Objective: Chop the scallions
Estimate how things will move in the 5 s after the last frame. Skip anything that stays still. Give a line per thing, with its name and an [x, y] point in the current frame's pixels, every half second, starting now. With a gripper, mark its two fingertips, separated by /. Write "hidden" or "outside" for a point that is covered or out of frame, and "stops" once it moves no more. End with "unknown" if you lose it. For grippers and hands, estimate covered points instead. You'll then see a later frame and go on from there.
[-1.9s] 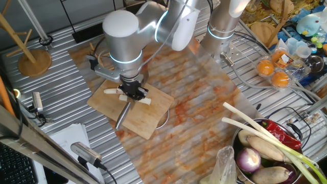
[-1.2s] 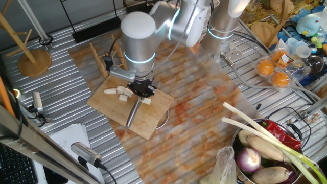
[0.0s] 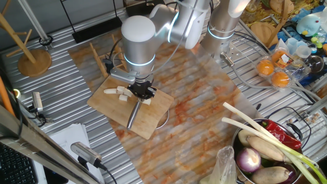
steel kitchen knife: [141, 100] [141, 100] [142, 103] [142, 101] [142, 100] [141, 97] [141, 95] [139, 96] [136, 98] [135, 98] [133, 105]
gripper: [143, 100]/[143, 100] [143, 100]/[143, 100] [145, 101]/[145, 101] [144, 101]/[144, 101] [144, 100]/[144, 100] [143, 97]/[143, 97] [144, 94]/[143, 94] [142, 95]/[142, 95] [139, 98]/[138, 98] [137, 99]/[137, 99] [135, 107]/[135, 107]

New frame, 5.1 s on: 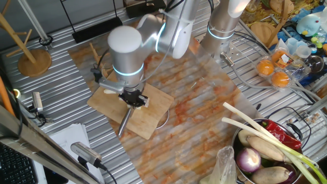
steel kitchen knife: [132, 107] [133, 107] [137, 101] [139, 99] [136, 100] [136, 100] [136, 100] [136, 100] [135, 98] stops
wide white scallion piece: [145, 102] [145, 102] [146, 102] [147, 101] [146, 101] [146, 99] [146, 96] stops
gripper: [135, 108]/[134, 108] [136, 107]/[136, 106] [140, 100]/[140, 100] [141, 98]/[141, 98] [137, 102]/[137, 102] [134, 108]/[134, 108] [136, 105]/[136, 105] [139, 99]/[138, 99] stops

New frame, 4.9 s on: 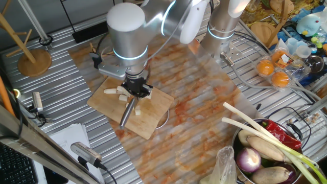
steel kitchen knife: [136, 96] [135, 99] [136, 102] [141, 106] [138, 99] [132, 89] [128, 81] [126, 80] [120, 71] [112, 59] [104, 53]
gripper: [139, 98]/[139, 98] [137, 102]/[137, 102] [138, 105]/[138, 105] [145, 109]/[145, 109] [141, 103]/[141, 103] [130, 87]/[130, 87] [129, 86]/[128, 86] [129, 85]/[129, 85] [122, 73]/[122, 73] [113, 62]/[113, 61] [104, 58]/[104, 58]

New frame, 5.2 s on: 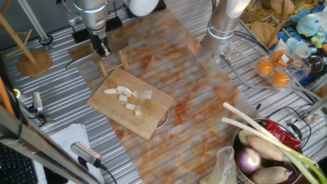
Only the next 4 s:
steel kitchen knife: [101, 52] [99, 52] [99, 53] [100, 54] [102, 56] [102, 58] [103, 60] [104, 61] [105, 63]
gripper: [103, 58]/[103, 58] [102, 57]/[102, 57] [102, 59]/[102, 59] [103, 60]/[103, 60] [104, 62]/[104, 62] [105, 63]/[105, 62] [106, 64]/[106, 64] [107, 65]/[104, 62] [107, 61]/[103, 55]

